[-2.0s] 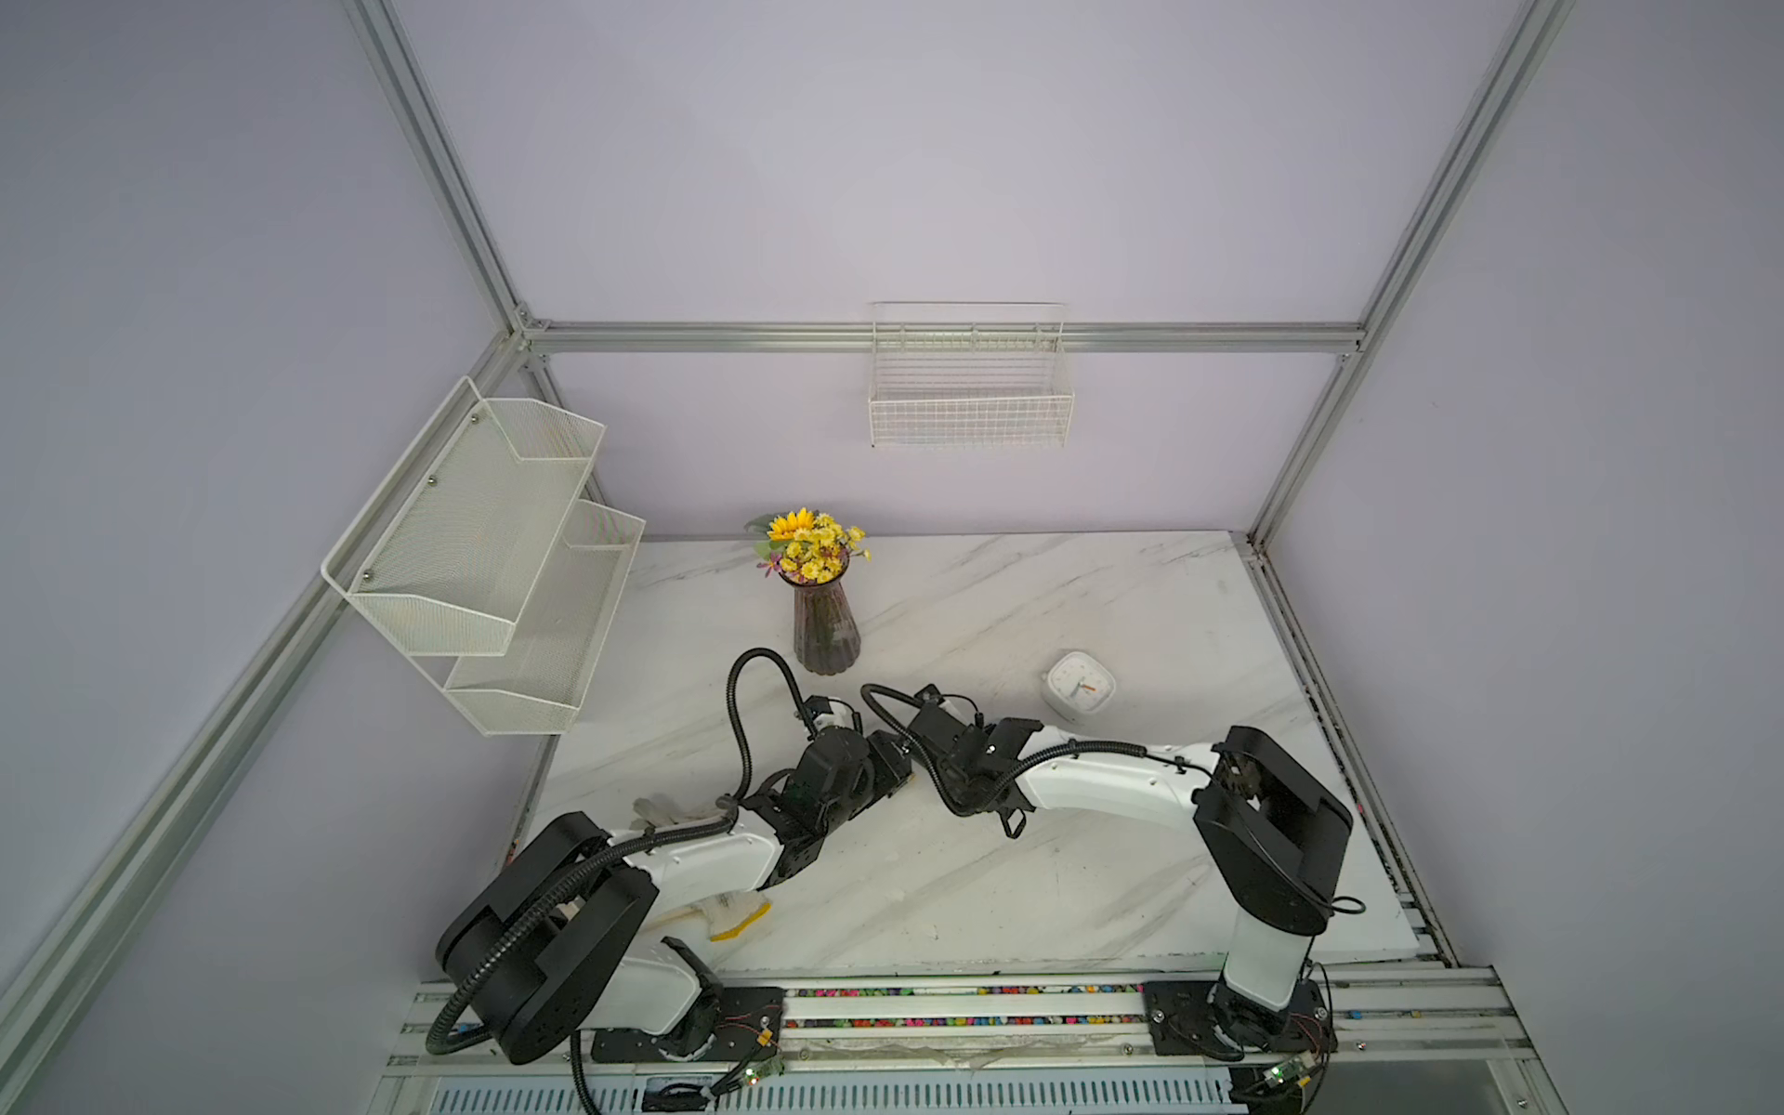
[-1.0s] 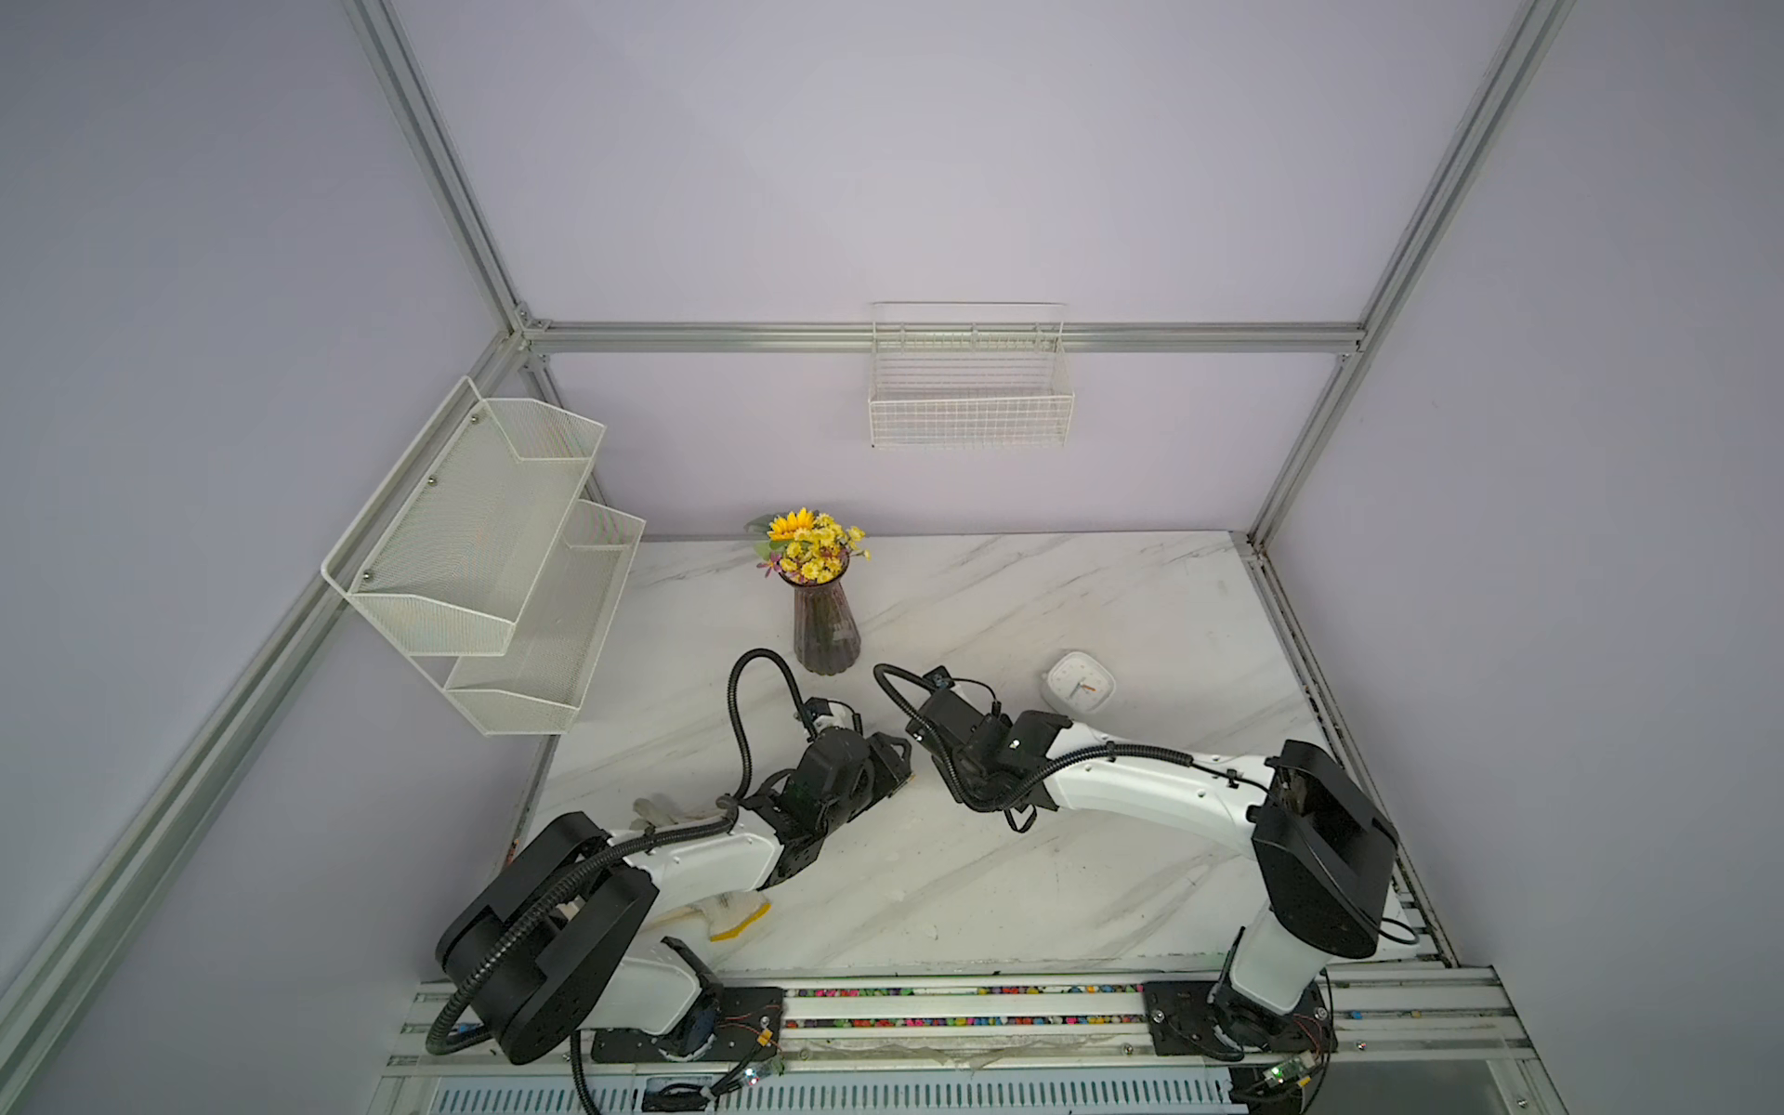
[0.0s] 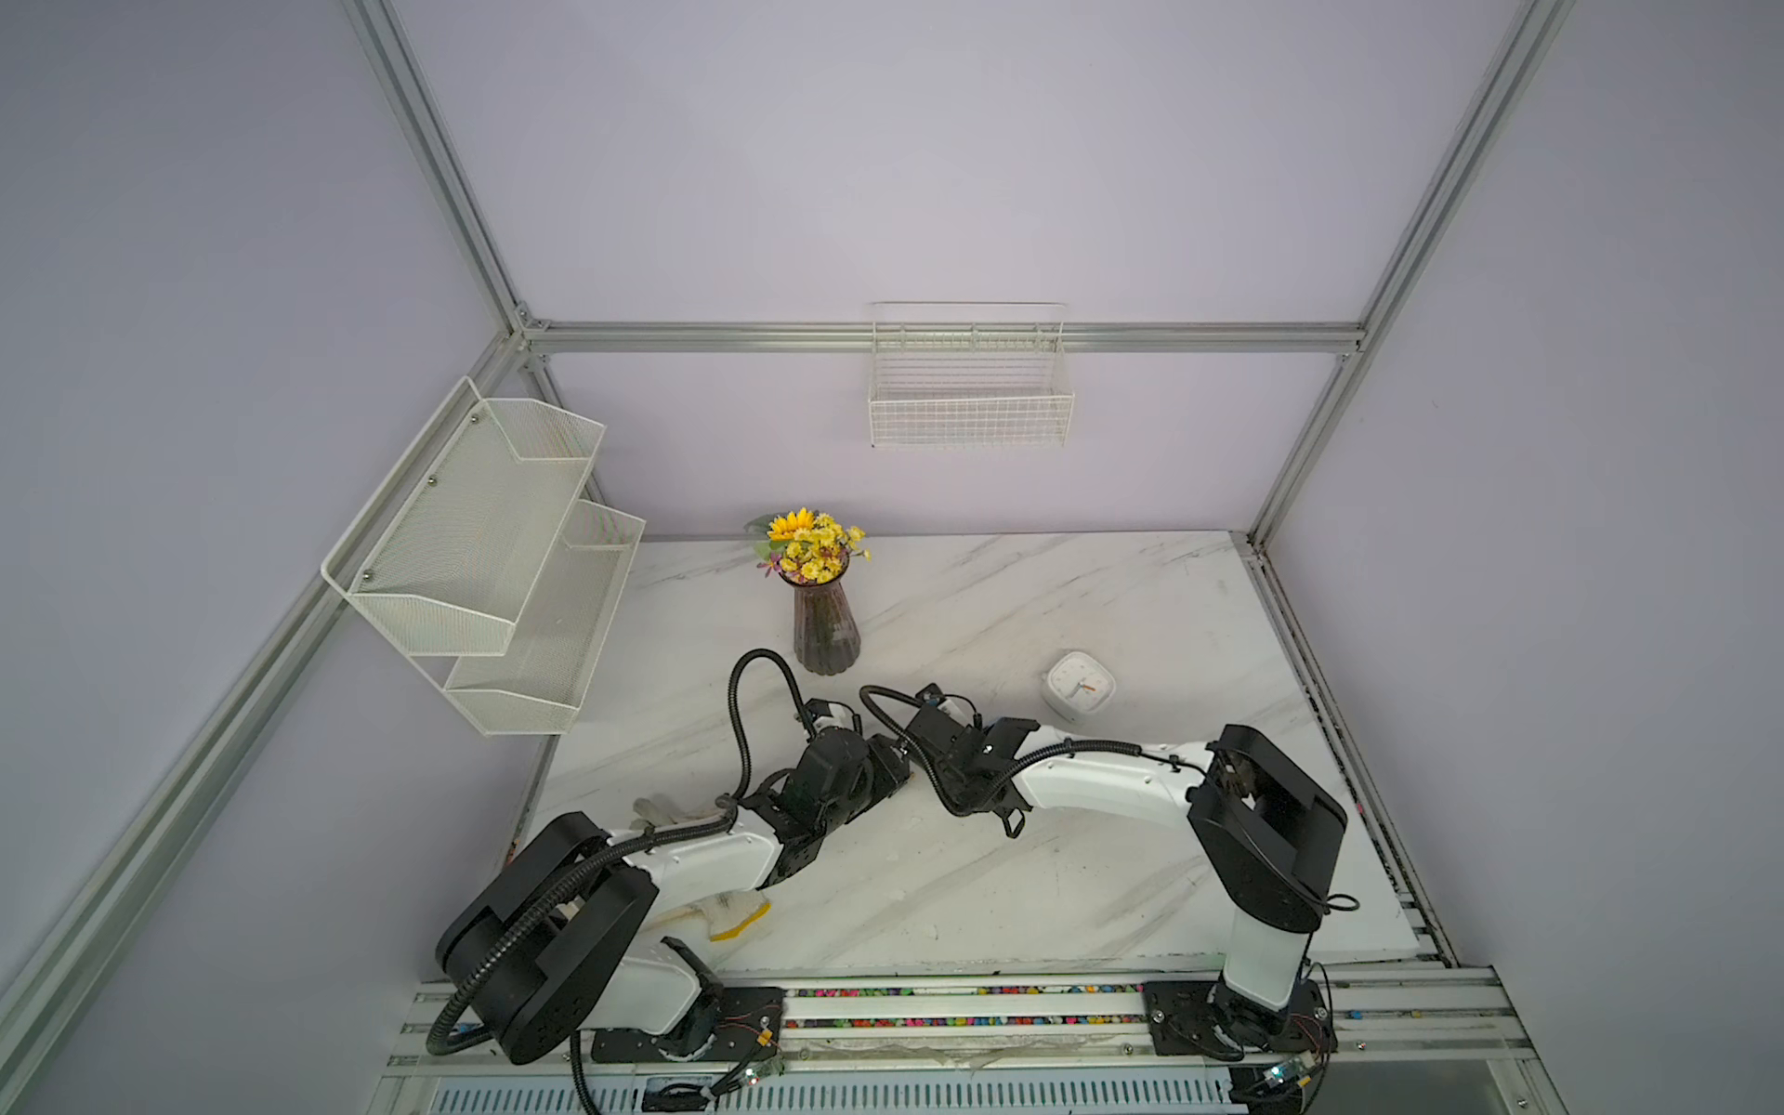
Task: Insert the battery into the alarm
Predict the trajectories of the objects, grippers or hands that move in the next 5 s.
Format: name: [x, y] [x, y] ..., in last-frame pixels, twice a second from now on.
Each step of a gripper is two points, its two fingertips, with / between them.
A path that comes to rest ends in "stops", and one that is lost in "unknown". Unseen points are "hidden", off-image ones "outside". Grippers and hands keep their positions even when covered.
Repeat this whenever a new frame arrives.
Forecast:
robot's left gripper: [884, 767]/[908, 747] [884, 767]/[908, 748] [884, 768]/[908, 748] [886, 770]/[911, 751] [906, 768]/[929, 750] [976, 748]/[994, 739] stops
robot's right gripper: [971, 760]/[983, 751] [977, 754]/[981, 751] [983, 749]/[985, 748] [991, 731]/[994, 730] [1014, 704]/[1020, 703] [1058, 693]/[1067, 695] [1048, 709]/[1052, 710] [1032, 723]/[1035, 724] stops

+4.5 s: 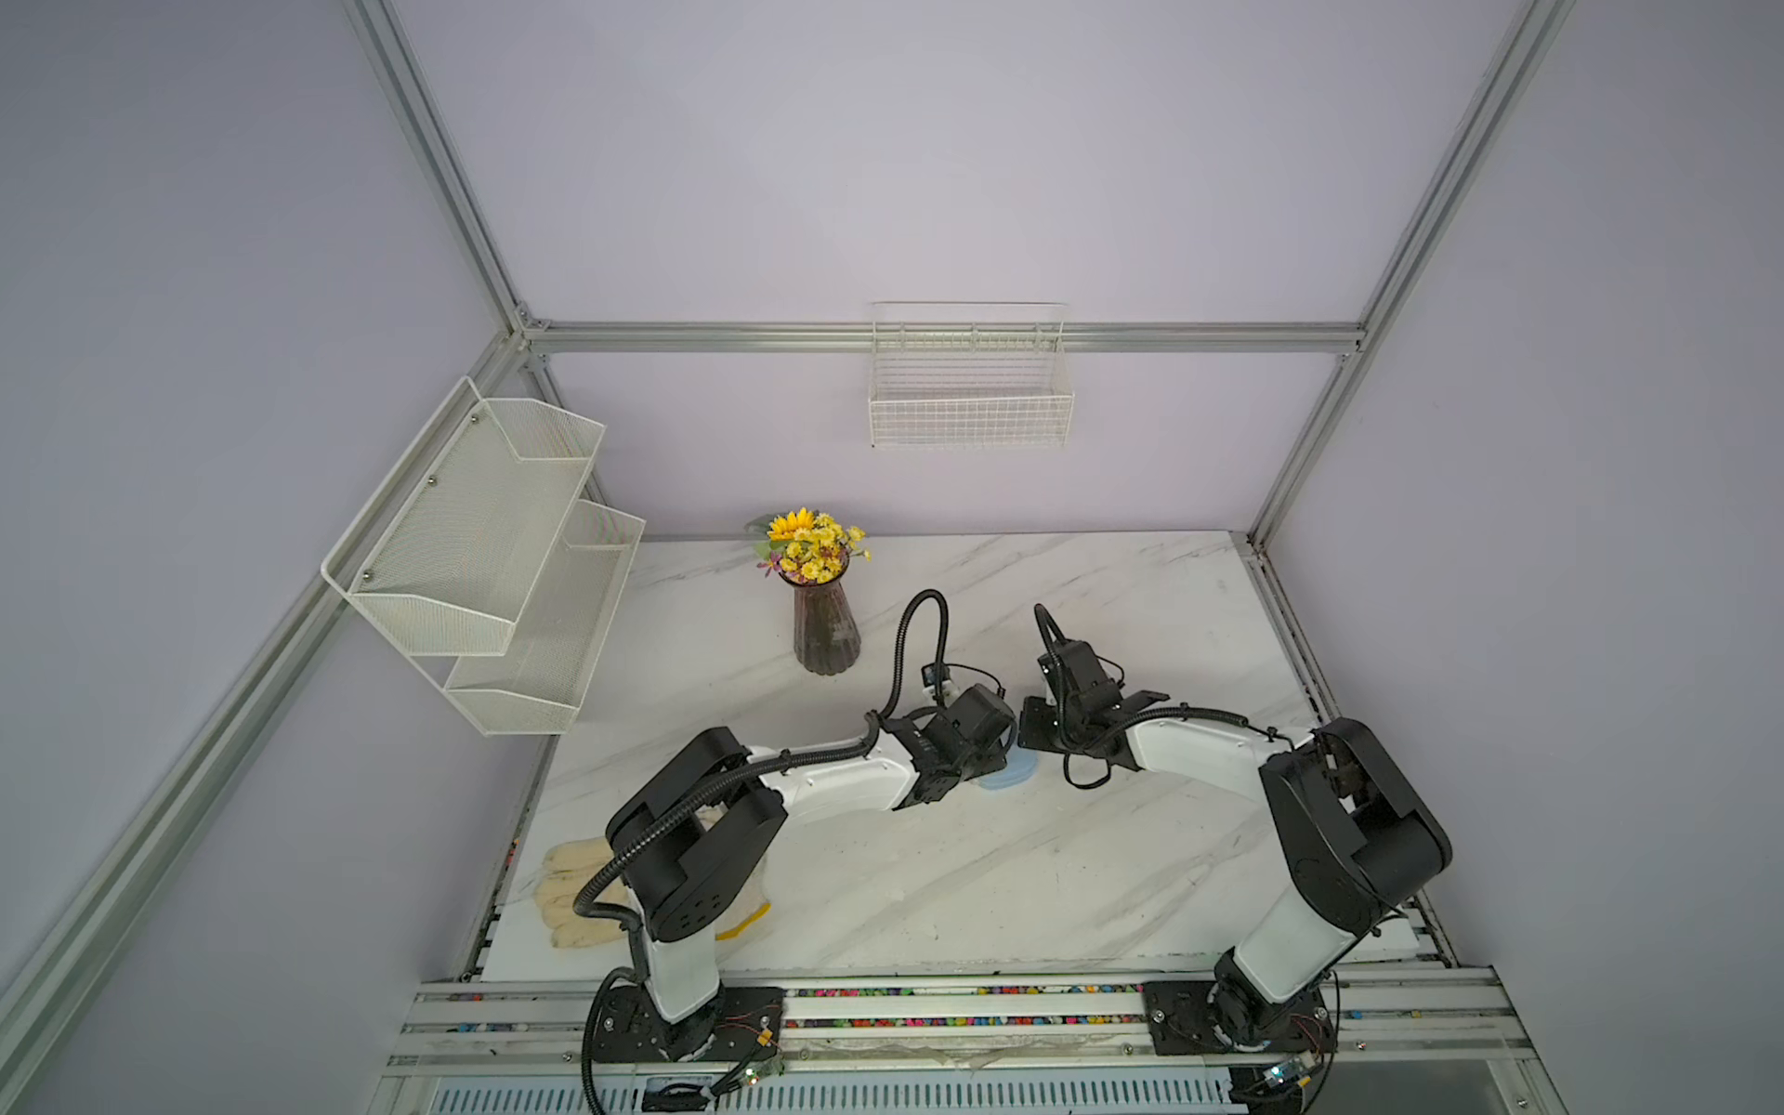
robot's left gripper: [975, 747]/[981, 745] [976, 745]/[981, 743] [974, 742]/[976, 742] [960, 730]/[963, 729] [895, 730]/[896, 729] [861, 753]/[868, 750] [852, 750]/[886, 743] [895, 766]/[926, 777] [888, 783]/[912, 794] [898, 787]/[910, 793] [911, 780]/[921, 785]
robot's right gripper: [1027, 725]/[1029, 726] [1027, 725]/[1029, 726] [1027, 725]/[1029, 726] [1027, 726]/[1030, 726] [1029, 736]/[1032, 736] [1029, 737]/[1033, 737] [1030, 736]/[1036, 737] [1036, 726]/[1043, 727] [1042, 724]/[1051, 725] [1010, 792]/[1021, 793] [1012, 794]/[1023, 795]

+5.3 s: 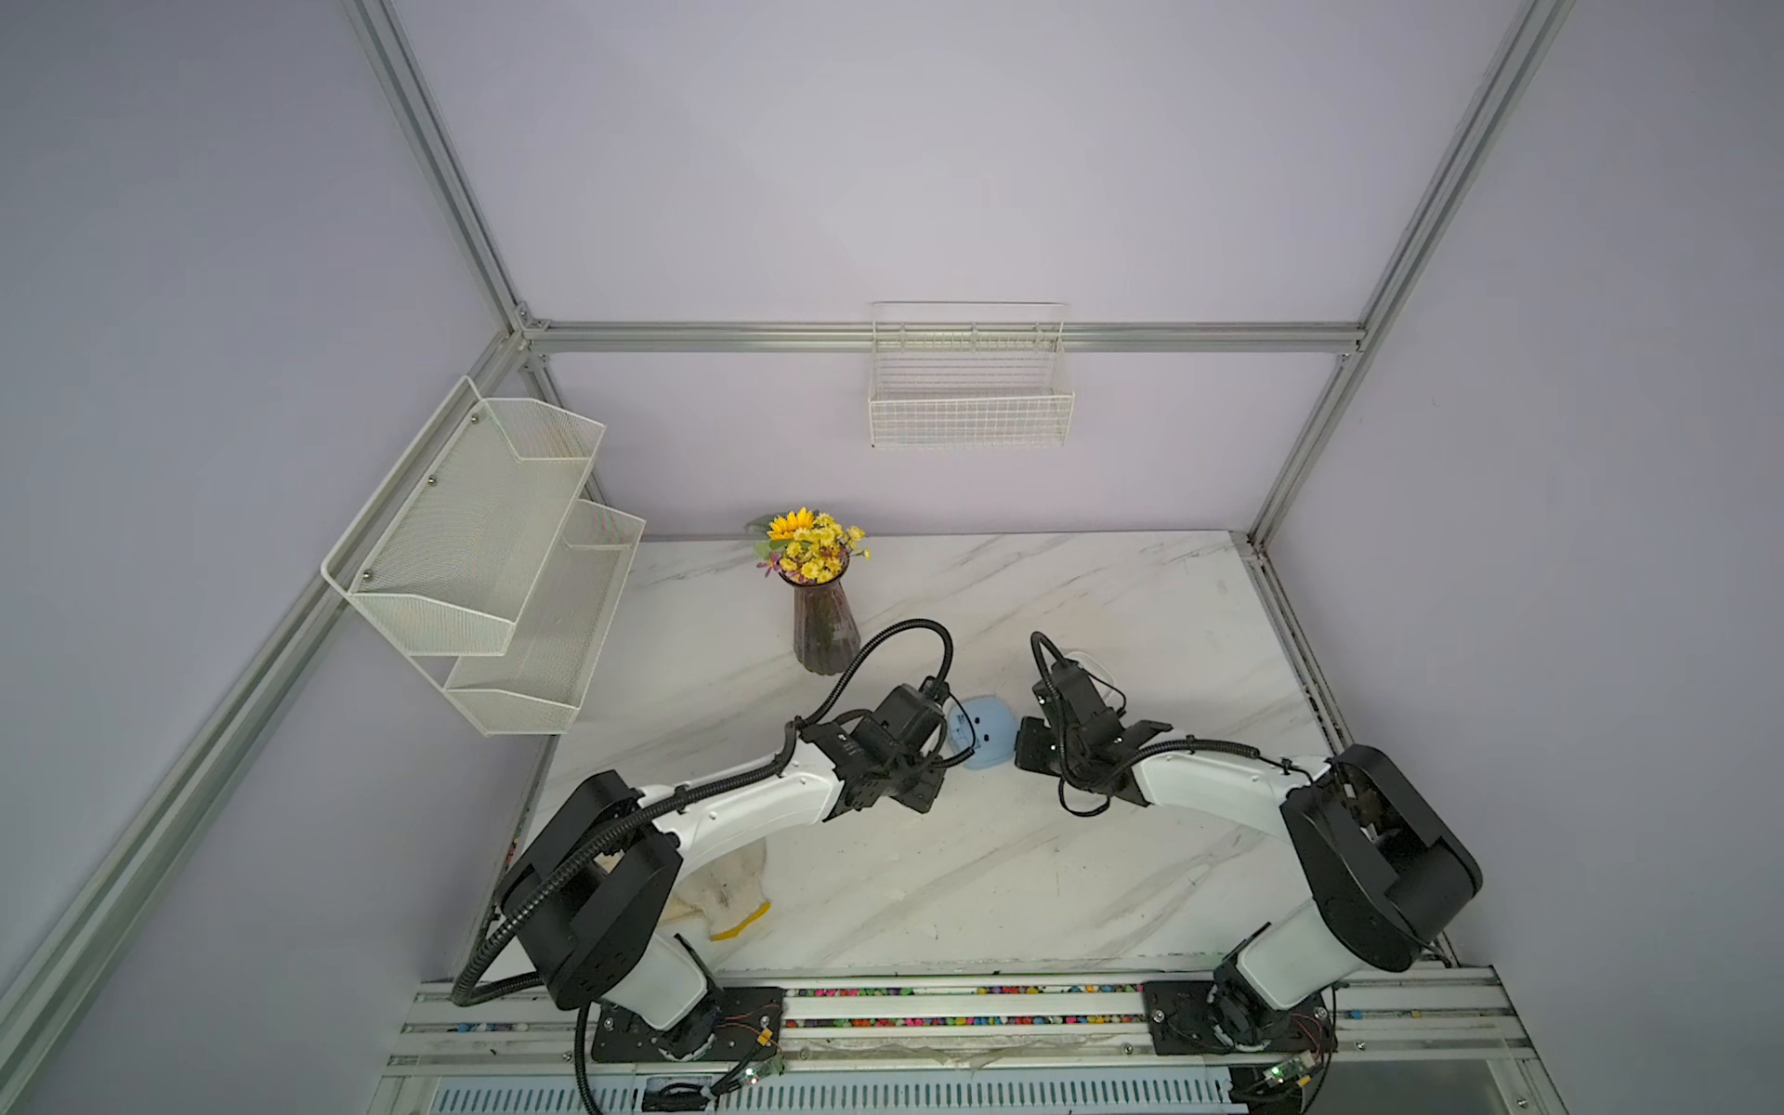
robot's left gripper: [919, 768]/[932, 774] [901, 782]/[925, 793] [903, 794]/[919, 803] [909, 801]/[917, 806] [936, 759]/[943, 765] [937, 723]/[942, 731] [942, 707]/[947, 716] [942, 706]/[946, 715] [942, 707]/[946, 716] [922, 681]/[973, 745] [951, 674]/[996, 687]
robot's right gripper: [1020, 741]/[1031, 744] [1042, 720]/[1056, 724] [1048, 727]/[1063, 731] [1048, 726]/[1062, 730] [1032, 696]/[1053, 695] [977, 711]/[997, 698] [955, 701]/[971, 697] [957, 699]/[966, 698] [957, 699]/[963, 699] [988, 704]/[997, 704] [1023, 746]/[1033, 747]

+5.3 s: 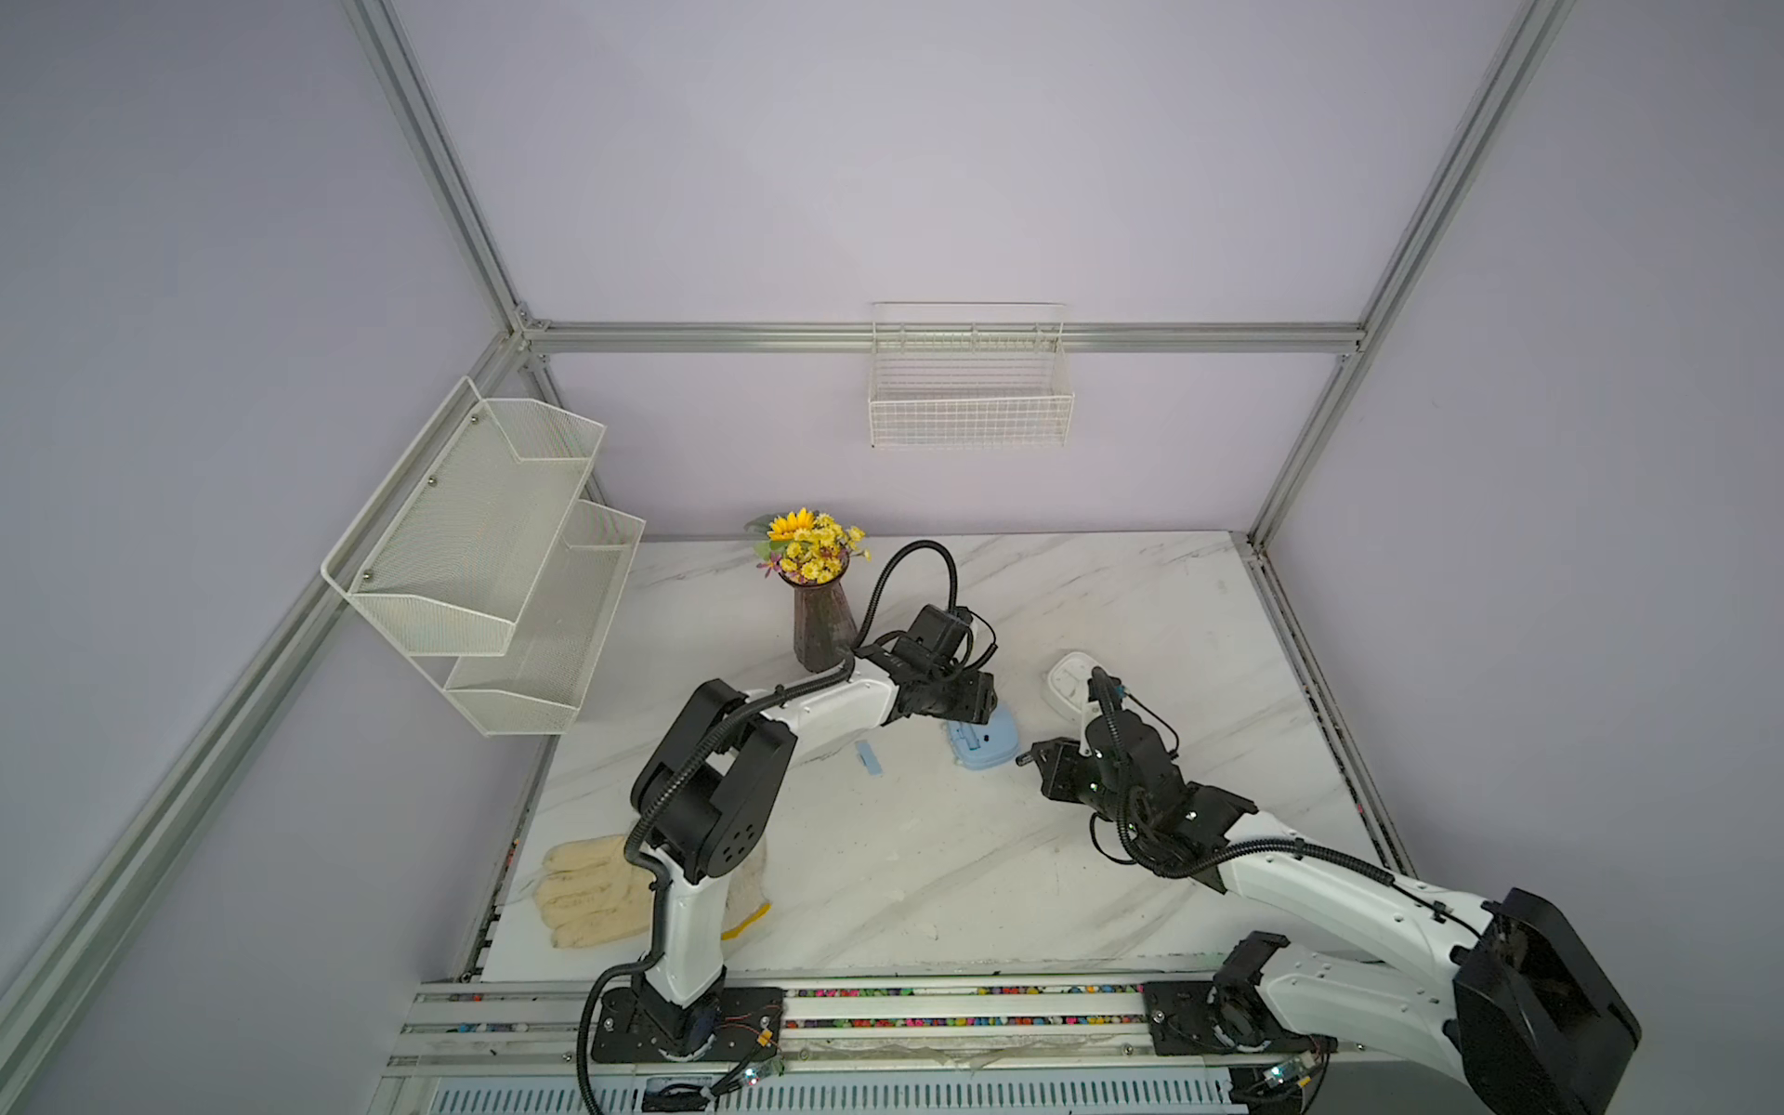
blue alarm clock: [984, 733] [992, 739] [1017, 769] [1029, 775] [1033, 778] [1032, 778] [1030, 778] [1029, 778] [1030, 779] [1026, 780] [1015, 780]
small black battery: [1029, 755] [1037, 755] [1043, 753] [1043, 779] [1042, 789] [1040, 789] [1034, 789] [1027, 789] stops
robot's left gripper: [957, 698]/[997, 702] [963, 720]/[997, 719] [984, 758]/[1015, 753] [992, 790]/[1021, 784] [960, 758]/[993, 751] [950, 761]/[984, 754] [949, 760]/[984, 753] [954, 761]/[989, 755] [986, 758]/[1019, 753] [996, 768]/[1026, 762] [967, 794]/[998, 786]
robot's right gripper: [1033, 748]/[1043, 750] [1040, 750]/[1050, 751] [1048, 745]/[1058, 747] [1055, 756]/[1065, 759] [1046, 787]/[1056, 791] [1041, 780]/[1050, 784] [1033, 785]/[1043, 790] [1024, 788]/[1058, 801] [1049, 754]/[1082, 771] [1039, 756]/[1067, 773] [1016, 742]/[1042, 756]

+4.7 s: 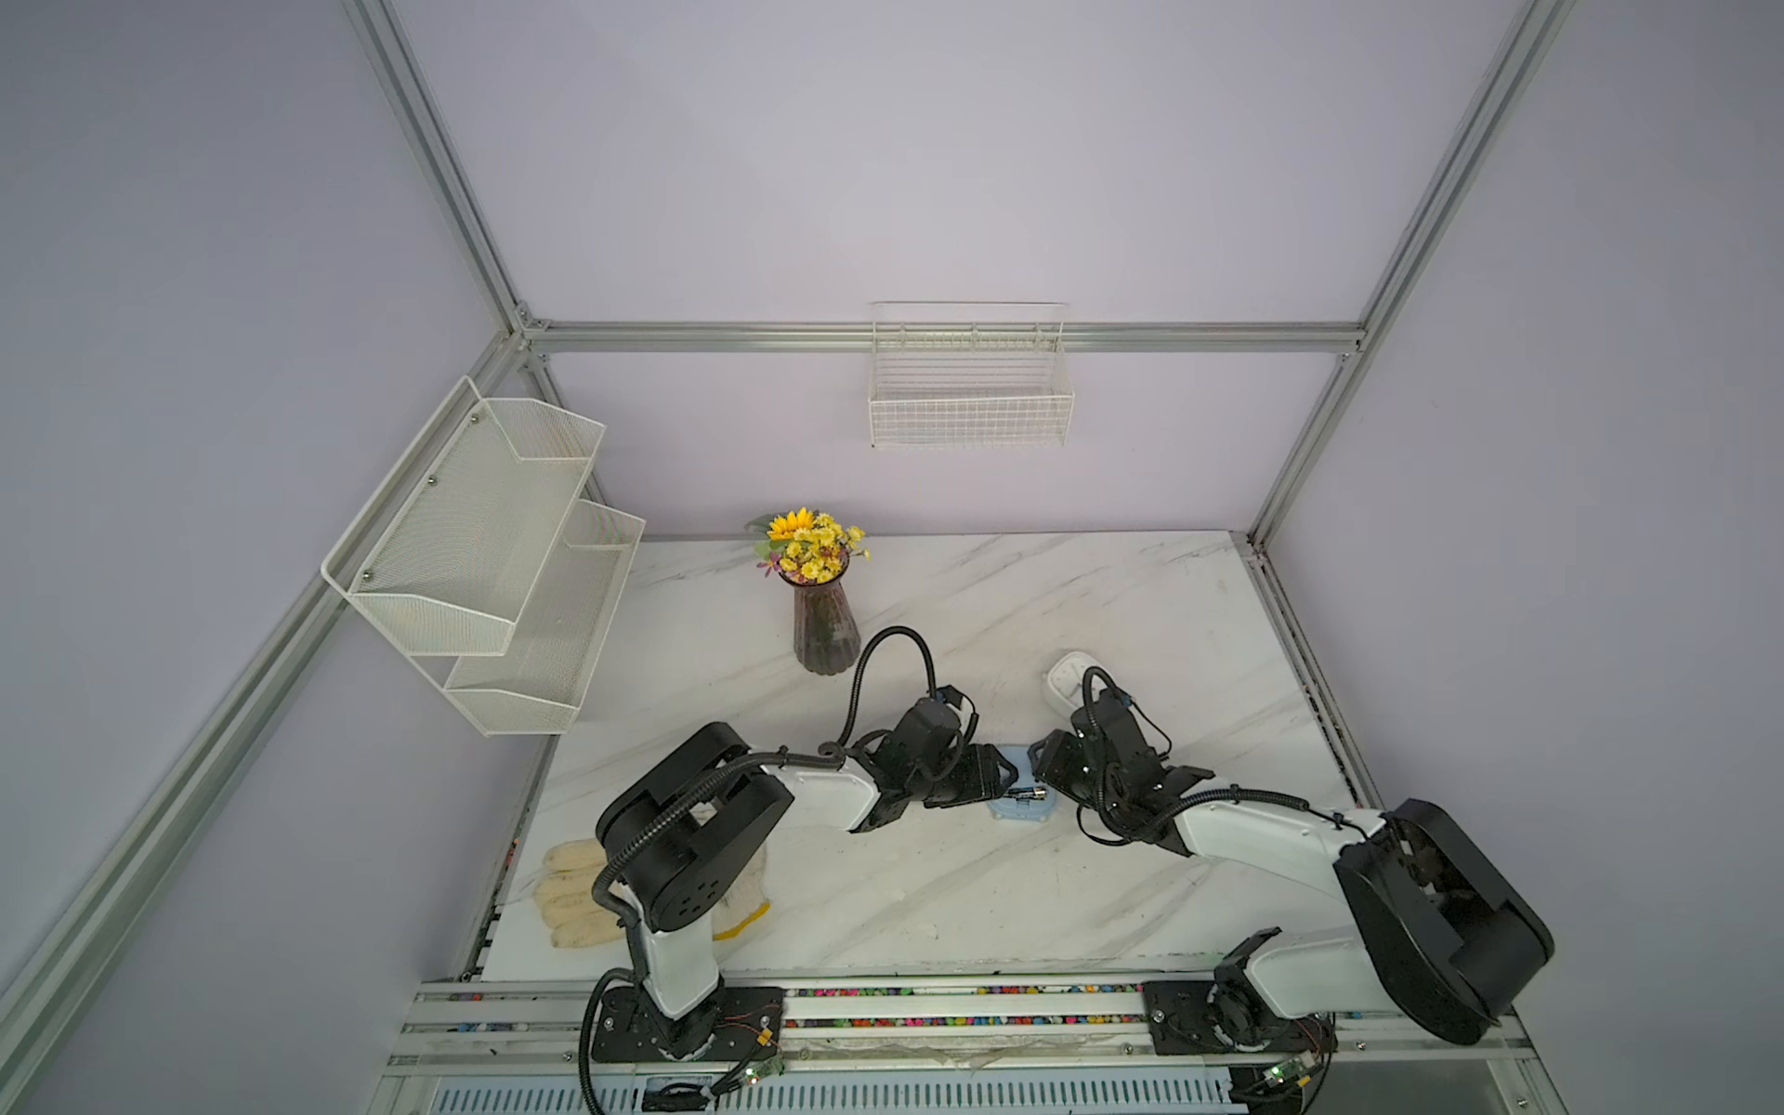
robot's left gripper: [987, 783]/[1018, 776] [963, 788]/[995, 781] [963, 783]/[991, 776] [963, 785]/[990, 777] [964, 787]/[990, 780] [970, 784]/[995, 777] [971, 784]/[995, 777] [967, 778]/[991, 772] [960, 779]/[985, 773] [918, 743]/[942, 738] [849, 766]/[868, 759]
robot's right gripper: [1029, 750]/[1053, 765] [1031, 738]/[1058, 750] [1022, 768]/[1032, 769] [1029, 773]/[1040, 773] [1032, 781]/[1039, 781] [1028, 783]/[1035, 783] [1022, 784]/[1029, 784] [1020, 778]/[1026, 777] [1017, 786]/[1027, 785] [1030, 772]/[1045, 772] [1044, 790]/[1057, 792]

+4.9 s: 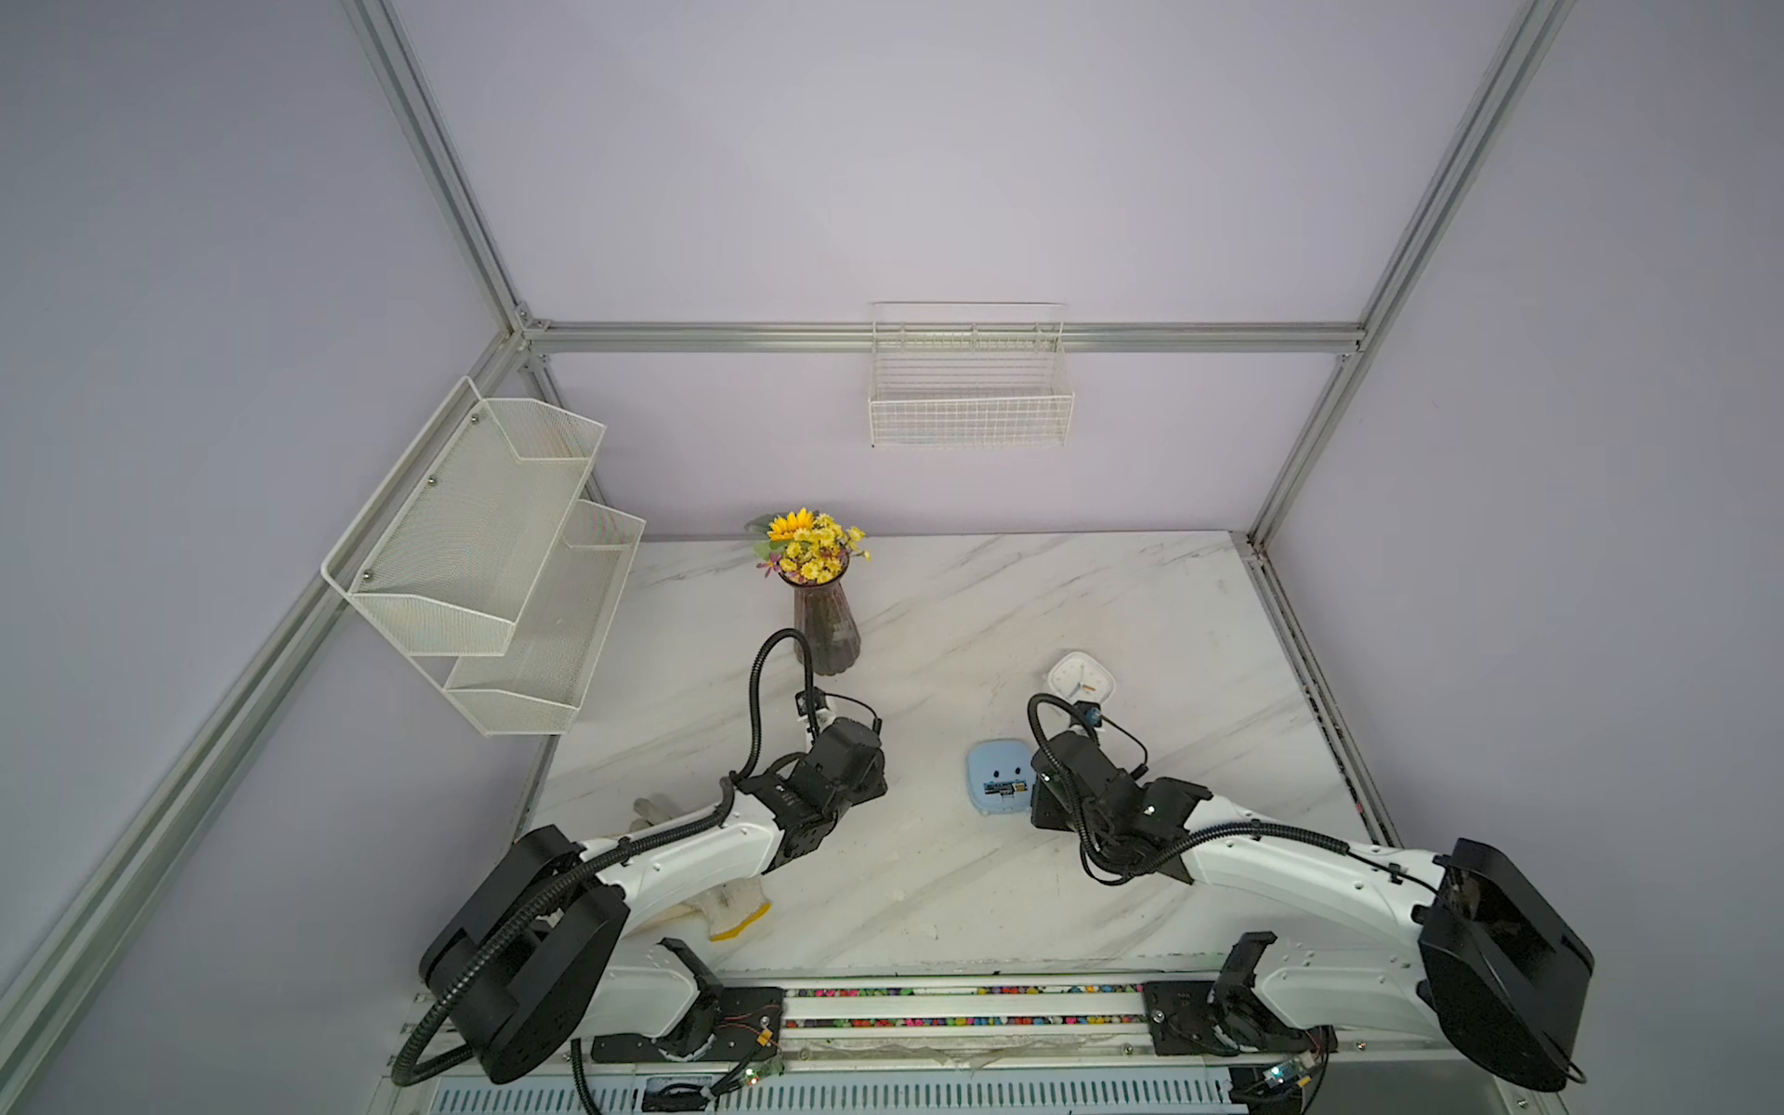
blue alarm clock: [1001, 778] [1001, 778] [1001, 778] [1001, 778] [1001, 778] [1001, 778] [986, 771] [972, 767] [970, 767] [956, 773] [932, 783]
small black battery: [1003, 789] [1003, 789] [1003, 789] [1003, 789] [1003, 789] [1003, 789] [983, 782] hidden [962, 775] hidden hidden
blue battery cover: hidden hidden hidden hidden hidden hidden [878, 747] [873, 747] [896, 759] [914, 776] [914, 791]
robot's left gripper: [850, 765]/[870, 757] [847, 766]/[860, 761] [853, 756]/[864, 751] [859, 752]/[863, 750] [862, 751]/[864, 750] [875, 744]/[877, 744] [874, 757]/[875, 756] [858, 747]/[860, 746] [883, 753]/[884, 752] [912, 758]/[914, 757] [892, 755]/[893, 755]
robot's right gripper: [1042, 784]/[1056, 786] [1047, 790]/[1060, 792] [1047, 789]/[1060, 791] [1054, 790]/[1067, 793] [1067, 783]/[1081, 786] [1053, 788]/[1062, 790] [1023, 806]/[1032, 807] [934, 823]/[943, 822] [1014, 726]/[1025, 728] [1000, 738]/[1008, 739] [959, 798]/[967, 798]

